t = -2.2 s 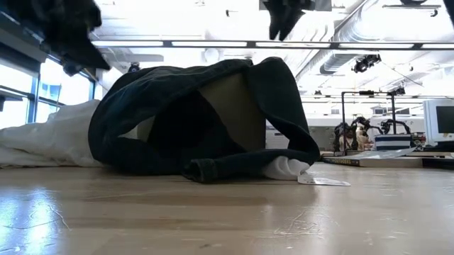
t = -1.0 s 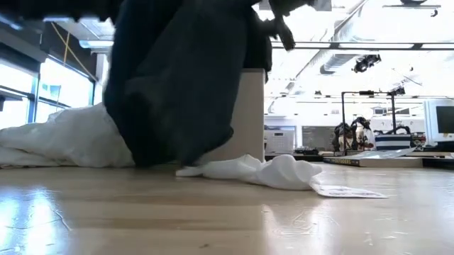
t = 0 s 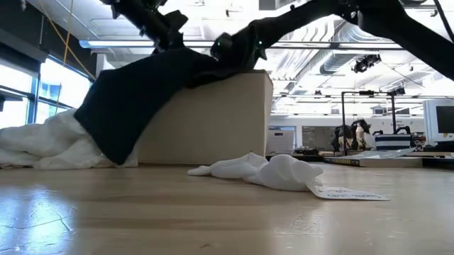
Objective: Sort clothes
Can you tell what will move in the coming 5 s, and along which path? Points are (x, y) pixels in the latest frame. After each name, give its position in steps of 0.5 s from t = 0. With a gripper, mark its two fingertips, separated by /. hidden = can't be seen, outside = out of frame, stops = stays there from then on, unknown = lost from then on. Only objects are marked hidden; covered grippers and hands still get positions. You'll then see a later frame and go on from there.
dark jeans: (160, 92) (177, 97) (195, 102) (210, 106) (214, 107) (218, 108) (224, 109) (231, 110) (224, 98) (212, 47) (248, 58)
cardboard box: (204, 118) (216, 117) (227, 117) (237, 117) stops
white sock with paper tag: (270, 173) (274, 173) (278, 173) (285, 172) (306, 170) (323, 167) (323, 166) stops
robot's left gripper: (193, 61)/(193, 61) (171, 15)/(171, 15) (119, 40)/(119, 40) (77, 104)/(77, 104) (112, 131)/(112, 131) (172, 70)/(172, 70) (141, 63)/(141, 63) (124, 100)/(124, 100) (142, 106)/(142, 106) (132, 33)/(132, 33) (118, 37)/(118, 37)
robot's right gripper: (213, 126)/(222, 128) (231, 95)/(238, 95) (262, 23)/(266, 26) (341, 44)/(351, 45) (265, 28)/(275, 35) (232, 102)/(242, 107) (233, 43)/(242, 47) (300, 87)/(307, 93) (247, 117)/(254, 128) outside (241, 48)/(242, 48)

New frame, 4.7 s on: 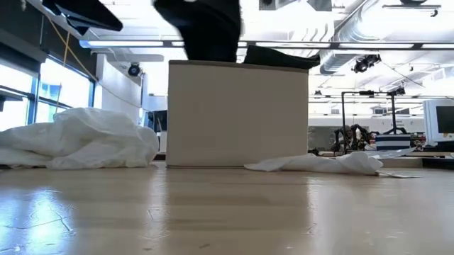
dark jeans: (223, 41) (264, 69) (255, 76) hidden hidden hidden hidden hidden hidden hidden hidden
robot's left gripper: (123, 27)/(123, 27) (118, 37)/(118, 37) (118, 37)/(118, 37) (116, 37)/(116, 37) (117, 37)/(117, 37) (118, 38)/(118, 38) (118, 38)/(118, 38) (117, 38)/(117, 38) (118, 39)/(118, 39) (120, 38)/(120, 38) (141, 32)/(141, 32)
robot's right gripper: outside (233, 105)/(233, 105) (223, 112)/(223, 112) (257, 41)/(263, 48) (242, 101)/(248, 103) (256, 117)/(263, 119) (239, 51)/(245, 54) (222, 123)/(229, 125) (215, 93)/(222, 97) (233, 115)/(241, 114) (220, 79)/(227, 81)

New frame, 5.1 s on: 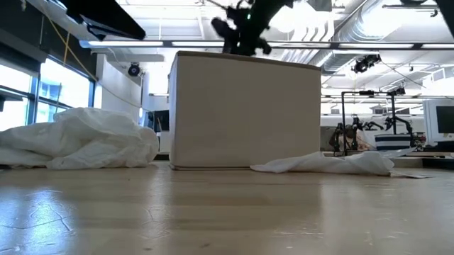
cardboard box: (245, 112) (245, 112) (245, 112) (230, 115) (223, 116) (224, 116) stops
white sock with paper tag: (330, 164) (330, 164) (330, 164) (330, 164) (330, 164) (330, 164) (330, 164) (330, 164) (328, 164) (324, 164) (306, 138)
robot's left gripper: (146, 37)/(146, 37) (167, 80)/(167, 80) (140, 60)/(140, 60) (135, 44)/(135, 44) (137, 58)/(137, 58) (147, 88)/(147, 88) (163, 94)/(163, 94) (144, 64)/(144, 64) (122, 55)/(122, 55) (123, 57)/(123, 57) (120, 63)/(120, 63)
robot's right gripper: (219, 61)/(226, 63) (236, 5)/(243, 11) (238, 60)/(245, 68) (206, 118)/(214, 125) (208, 46)/(214, 56) (261, 68)/(267, 72) (262, 68)/(268, 73) (266, 38)/(271, 40) (314, 31)/(320, 36) (310, 147)/(319, 149) (297, 162)/(298, 162)

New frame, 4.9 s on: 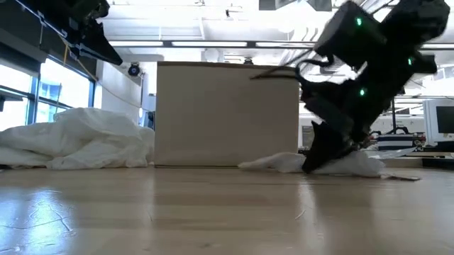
white sock with paper tag: (321, 164) (248, 33) (238, 51) (238, 46) hidden hidden hidden hidden hidden hidden hidden
large white garment: (82, 140) (82, 140) (82, 140) (82, 140) (82, 140) (82, 140) (82, 143) (104, 85) (165, 63) (227, 41) (230, 52)
robot's left gripper: (122, 63)/(122, 63) (113, 64)/(113, 64) (112, 63)/(112, 63) (111, 72)/(111, 72) (109, 96)/(112, 96) (90, 108)/(96, 111) (98, 132)/(99, 132) (145, 11)/(145, 11) outside outside (214, 105)/(214, 105)
robot's right gripper: (307, 173)/(309, 173) outside (234, 51)/(237, 53) (228, 40)/(235, 42) (225, 27)/(233, 29) (236, 46)/(247, 49) (225, 26)/(236, 32) outside outside outside outside

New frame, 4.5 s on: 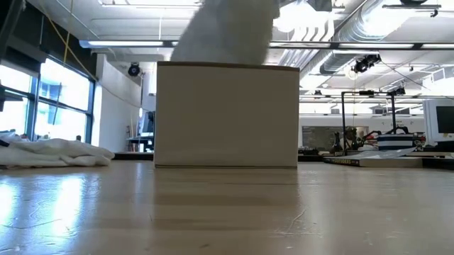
cardboard box: (227, 115) (227, 115) (227, 115) (227, 115) (227, 115) (228, 115) (222, 115) (218, 115) (221, 115) stops
large white garment: (227, 41) (230, 52) (232, 62) (234, 71) (231, 73) (229, 80) (224, 80) (221, 79) (226, 77) stops
robot's left gripper: outside (214, 105)/(214, 105) (194, 45)/(195, 45) (162, 45)/(164, 44) (151, 59)/(152, 58) (208, 70)/(210, 69) (198, 109)/(201, 109) (190, 51)/(192, 49) (123, 60)/(125, 58) (78, 112)/(80, 112) (72, 148)/(75, 151)
robot's right gripper: outside outside (239, 24)/(253, 29) (209, 88)/(220, 93) (206, 92)/(217, 99) (226, 94)/(235, 100) (225, 87)/(234, 99) (211, 67)/(221, 77) (218, 100)/(229, 106) (209, 5)/(218, 17) outside

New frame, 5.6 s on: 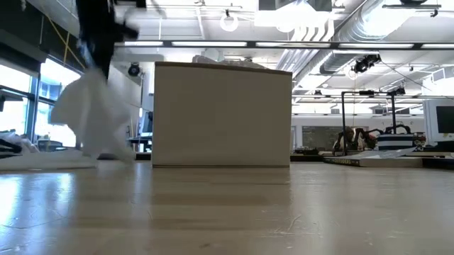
cardboard box: (222, 115) (222, 115) (222, 115) (222, 115) (222, 115) (232, 115) (239, 115) stops
small white cloth: (94, 115) (165, 10) (202, 54) (209, 62) (214, 61) (235, 71) hidden hidden hidden hidden hidden
plain white sock: (50, 161) (50, 161) (50, 161) (50, 161) (50, 161) (50, 161) (50, 161) (50, 162) (62, 155) (151, 61) (215, 38)
robot's left gripper: (105, 82)/(105, 82) outside (208, 52)/(208, 52) (202, 68)/(204, 67) outside (124, 20)/(126, 16) (103, 87)/(105, 85) (61, 146)/(64, 146) (76, 162)/(75, 162) (164, 37)/(164, 37) (213, 59)/(213, 59)
robot's right gripper: outside outside outside outside (188, 31)/(197, 42) (217, 117)/(228, 120) (223, 50)/(233, 58) outside/(217, 2) outside outside outside

